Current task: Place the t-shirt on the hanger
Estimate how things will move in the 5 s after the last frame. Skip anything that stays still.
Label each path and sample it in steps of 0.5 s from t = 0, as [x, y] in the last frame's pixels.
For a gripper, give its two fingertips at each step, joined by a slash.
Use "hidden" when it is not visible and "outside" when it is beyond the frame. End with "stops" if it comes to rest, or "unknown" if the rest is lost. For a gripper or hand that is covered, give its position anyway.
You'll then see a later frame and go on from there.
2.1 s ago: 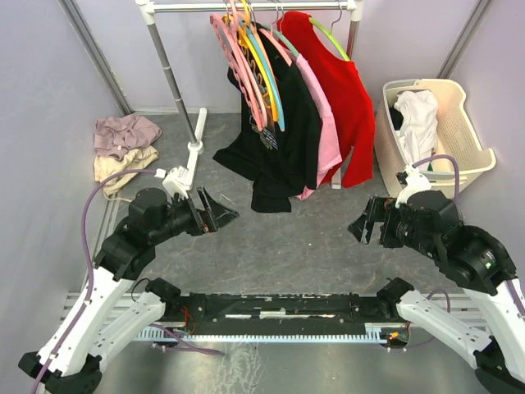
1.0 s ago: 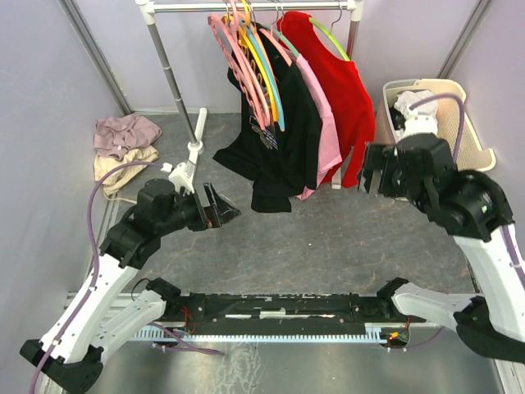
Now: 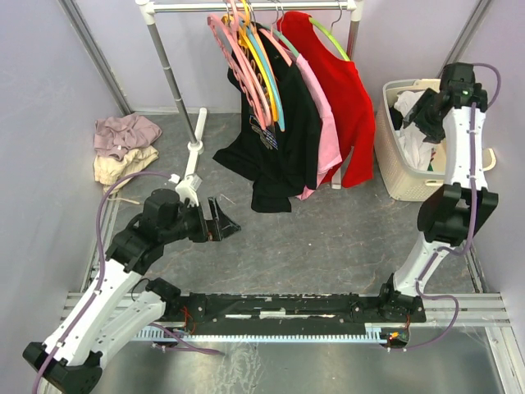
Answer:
white t-shirt: [417, 127] [417, 127] [417, 128] [418, 129] [416, 114] [412, 135] [390, 174] [357, 206] [333, 226] [329, 228] [325, 230]
robot's left gripper: [218, 229]/[239, 228] [213, 233]/[234, 233] [211, 232]/[232, 232] [211, 228]/[232, 227] [209, 225]/[230, 225] [204, 225]/[226, 226] [201, 227]/[222, 228] [195, 227]/[218, 228] [182, 231]/[206, 230] [172, 232]/[197, 230] [198, 229]/[222, 227]
robot's right gripper: [407, 128]/[425, 140] [406, 133]/[420, 142] [410, 141]/[411, 141] [423, 124]/[423, 124] [455, 77]/[455, 77] [465, 65]/[465, 65] [403, 106]/[403, 106] [338, 177]/[338, 177] [254, 228]/[254, 228] [239, 229]/[260, 222] [341, 228]/[364, 229]

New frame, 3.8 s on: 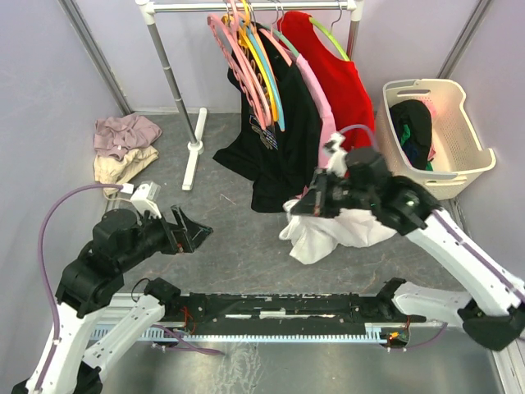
white t-shirt: [335, 226] [331, 227] [327, 229] [323, 231] [319, 232] [315, 234] [311, 236] [307, 237] [303, 239] [300, 241] [296, 242]
robot's left gripper: [189, 229]/[212, 229] [173, 232]/[198, 231] [183, 228]/[209, 226] [208, 230]/[231, 228] [212, 233]/[235, 231] [214, 232]/[236, 230] [215, 229]/[238, 227] [212, 228]/[234, 227] [206, 232]/[229, 230] [205, 234]/[228, 232] [208, 240]/[231, 237]
robot's right gripper: [292, 211]/[292, 211] [225, 232]/[236, 228] [306, 224]/[329, 220] [355, 236]/[376, 240] [344, 231]/[353, 234] [329, 226]/[329, 226] [291, 214]/[291, 214] [256, 201]/[256, 201] [227, 203]/[246, 197] [303, 223]/[321, 214] [295, 214]/[313, 207]

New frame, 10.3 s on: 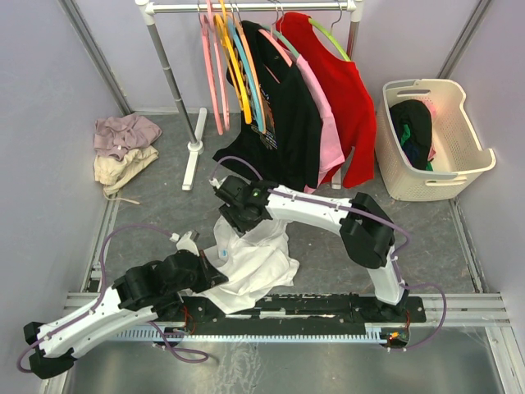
white t-shirt: [254, 260] [258, 261] [261, 262] [265, 262] [269, 263] [272, 264] [276, 265] [279, 266] [283, 266] [286, 267] [287, 266]
robot's left gripper: [226, 278]/[226, 278] [227, 277]/[227, 277] [227, 276]/[227, 276] [238, 237]/[238, 237] [247, 149]/[247, 149] [236, 215]/[236, 215] [228, 259]/[228, 259] [223, 270]/[223, 270] [221, 273]/[221, 273] [219, 274]/[219, 274] [219, 265]/[219, 265]
robot's right gripper: [241, 232]/[252, 223] [260, 243]/[264, 239] [273, 220]/[273, 220] [314, 185]/[314, 185] [366, 152]/[366, 152] [319, 237]/[325, 236] [308, 256]/[318, 253] [265, 246]/[277, 239] [246, 235]/[259, 226] [255, 230]/[264, 224] [274, 213]/[274, 213]

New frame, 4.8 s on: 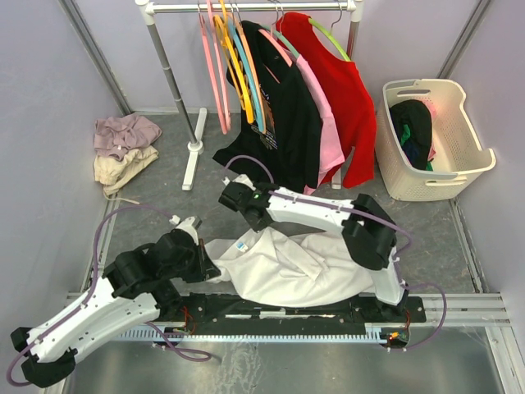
white t-shirt: [289, 268] [284, 263] [279, 259] [275, 255] [270, 250] [265, 246] stops
robot's left gripper: [219, 272]/[219, 272] [219, 228]/[219, 228] [204, 108]/[204, 108] [228, 205]/[228, 205] [234, 258]/[234, 258] [232, 263]/[241, 263] [228, 263]/[242, 261] [238, 258]/[238, 258] [242, 250]/[242, 250] [239, 253]/[239, 253] [238, 254]/[238, 254]
robot's right gripper: [267, 222]/[267, 222] [297, 185]/[297, 185] [334, 119]/[334, 119] [320, 200]/[320, 200] [297, 240]/[297, 240] [299, 248]/[299, 248] [308, 253]/[308, 253] [315, 252]/[319, 252] [279, 194]/[290, 188] [275, 123]/[285, 120] [272, 101]/[285, 98]

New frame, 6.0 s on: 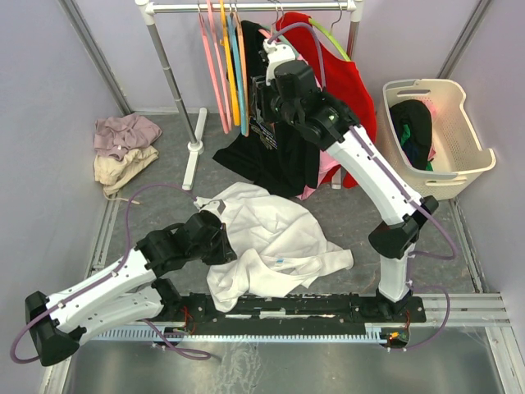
peach plastic hanger: [242, 68] [245, 68] [246, 68] [245, 67] [246, 67] [248, 67] [249, 67] [254, 65] [259, 62] [268, 64] [298, 96]
robot's right gripper: [255, 106]/[267, 103] [257, 109]/[271, 105] [263, 100]/[279, 96] [257, 103]/[273, 99] [254, 104]/[270, 100] [252, 102]/[268, 98] [256, 100]/[267, 98] [261, 97]/[263, 97] [266, 89]/[268, 88] [276, 84]/[278, 83] [303, 117]/[305, 117]

